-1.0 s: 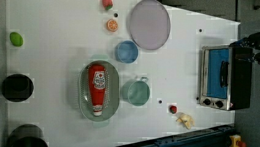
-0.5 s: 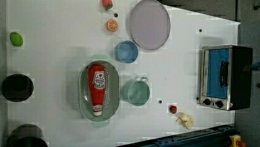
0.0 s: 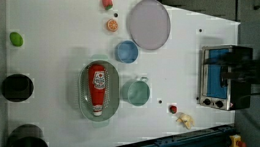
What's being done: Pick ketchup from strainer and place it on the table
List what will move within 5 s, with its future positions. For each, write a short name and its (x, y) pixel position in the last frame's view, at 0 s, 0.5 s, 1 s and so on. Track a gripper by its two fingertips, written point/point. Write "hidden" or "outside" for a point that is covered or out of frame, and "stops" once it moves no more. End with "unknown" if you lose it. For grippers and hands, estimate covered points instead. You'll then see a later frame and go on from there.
red ketchup bottle: (97, 88) (97, 88) (97, 88) (97, 88) (97, 88) (99, 87) (109, 83) (134, 75) (163, 54) (202, 49) (200, 59)
black robot gripper: (204, 62)/(222, 76) (142, 88)/(161, 90) (108, 89)/(126, 90) (93, 88)/(111, 89) (89, 87)/(104, 88) (92, 86)/(105, 87) (102, 83)/(116, 85) (125, 75)/(141, 79) (156, 53)/(170, 57) (195, 47)/(208, 52) (194, 57)/(206, 61)

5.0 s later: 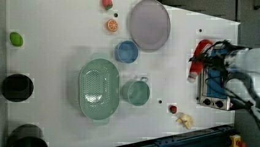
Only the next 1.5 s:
red ketchup bottle: (199, 60) (186, 65) (173, 71) (166, 74)
black robot gripper: (193, 58)/(206, 62) (187, 60)/(200, 66) (181, 63)/(194, 69) (178, 64)/(191, 71)

